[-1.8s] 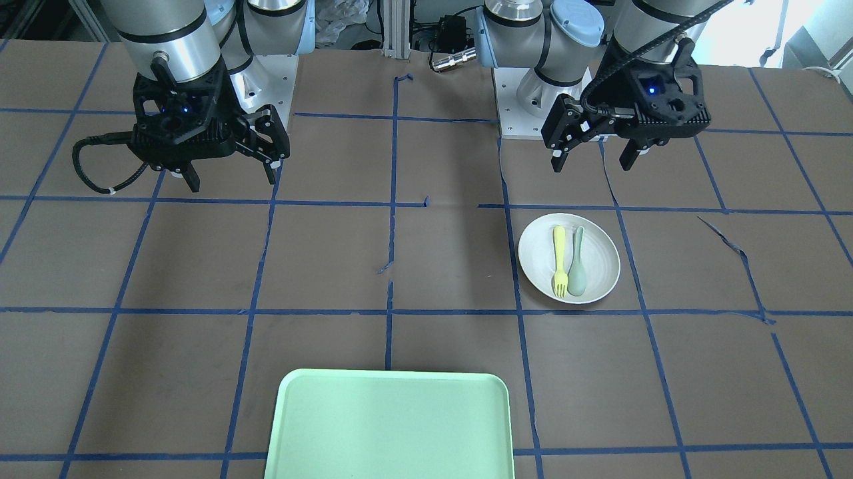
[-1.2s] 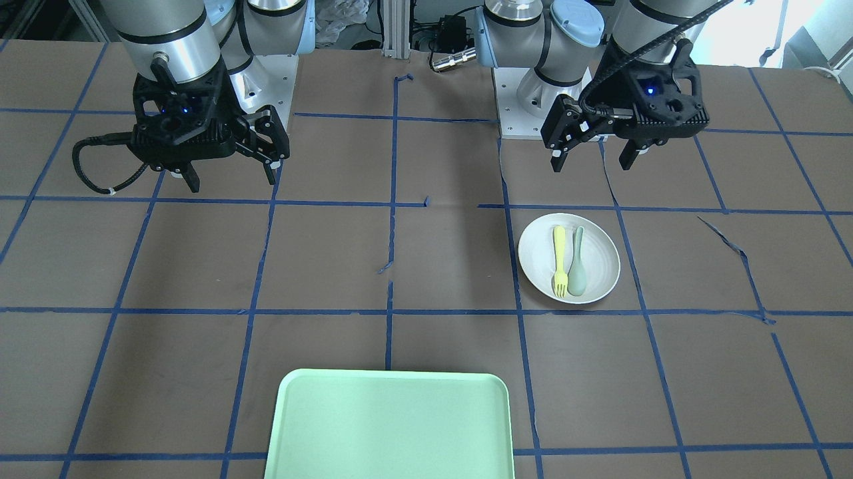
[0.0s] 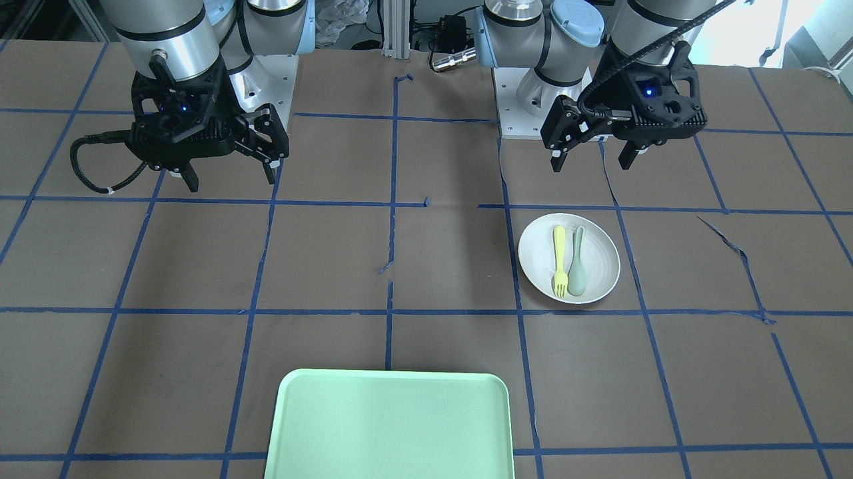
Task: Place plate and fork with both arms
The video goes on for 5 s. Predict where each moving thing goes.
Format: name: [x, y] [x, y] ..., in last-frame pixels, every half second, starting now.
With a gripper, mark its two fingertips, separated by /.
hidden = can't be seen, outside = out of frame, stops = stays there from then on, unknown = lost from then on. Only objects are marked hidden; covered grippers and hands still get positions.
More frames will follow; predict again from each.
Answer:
yellow plastic fork: [560, 261] [560, 261] [560, 261] [560, 261] [560, 261] [560, 261] [560, 261] [560, 261] [560, 265] [560, 272] [560, 279]
robot's left gripper: [618, 166]/[556, 168] [618, 166]/[556, 169] [618, 167]/[556, 169] [618, 167]/[556, 169] [628, 175]/[567, 178] [665, 207]/[613, 207] [654, 250]/[610, 250] [637, 257]/[603, 255] [624, 257]/[603, 256] [611, 261]/[609, 260] [615, 270]/[613, 270]

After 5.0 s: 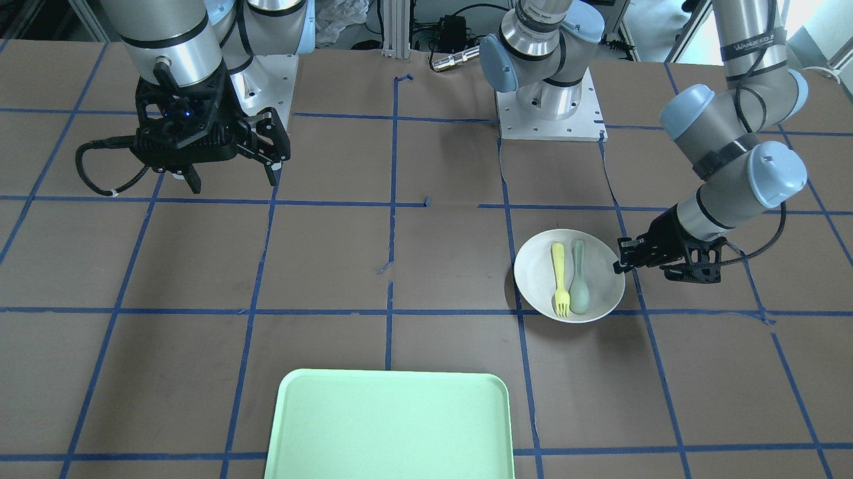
white round plate: [569, 275] [548, 300] [508, 349] [458, 412] [423, 448] [403, 454] [395, 456] stops
yellow plastic fork: [560, 279] [538, 303] [499, 351] [450, 413] [415, 448] [397, 454] [389, 456] stops
pale green spoon: [578, 279] [558, 302] [520, 349] [473, 410] [439, 446] [421, 452] [413, 455] stops
robot's left gripper: [615, 271]/[613, 270] [598, 291]/[597, 290] [571, 345]/[569, 345] [519, 416]/[517, 416] [477, 455]/[475, 455] [457, 458]/[455, 458] [458, 460]/[448, 461] [492, 446]/[450, 445] [562, 356]/[506, 355] [579, 251]/[519, 251] [591, 191]/[527, 191]

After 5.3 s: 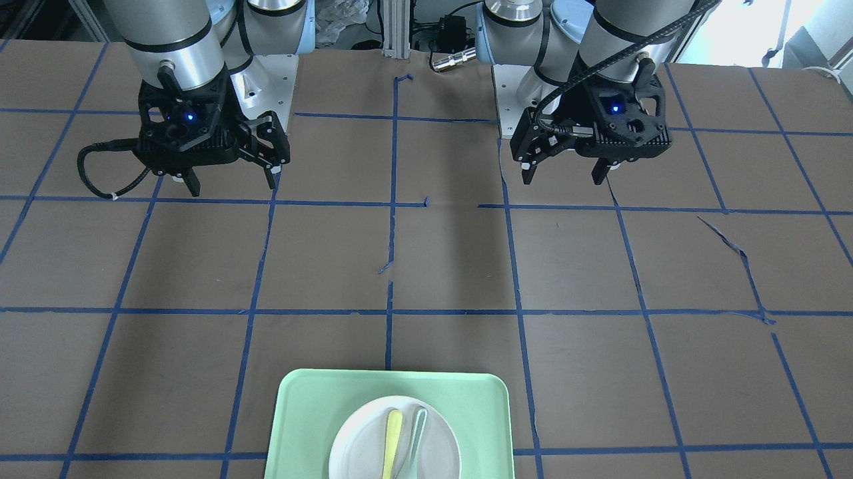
yellow plastic fork: [389, 456] [389, 456] [389, 456] [389, 456] [389, 456] [389, 456] [389, 456] [387, 455] [385, 454] [365, 454] [312, 453]
robot's right gripper: [272, 186]/[202, 193] [297, 240]/[228, 246] [359, 361]/[295, 360] [387, 424]/[329, 418] [401, 431]/[352, 427] [407, 434]/[364, 431] [404, 436]/[372, 434] [403, 436]/[379, 434] [398, 434]/[382, 434] [380, 434]/[364, 435] [323, 432]/[307, 434]

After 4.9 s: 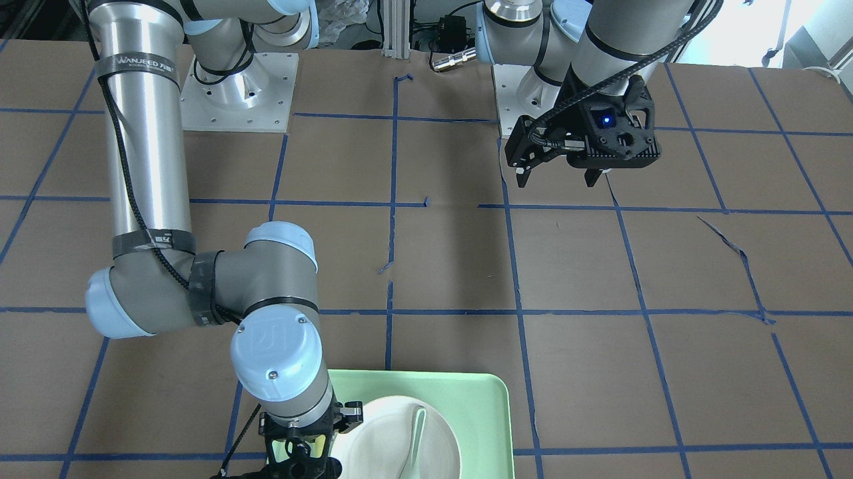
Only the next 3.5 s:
robot's right gripper: [332, 434]/[316, 436] [310, 423]/[295, 425] [314, 422]/[297, 424] [323, 407]/[267, 413] [287, 341]/[222, 345] [256, 228]/[186, 228] [255, 163]/[187, 162] [254, 162]/[185, 160]

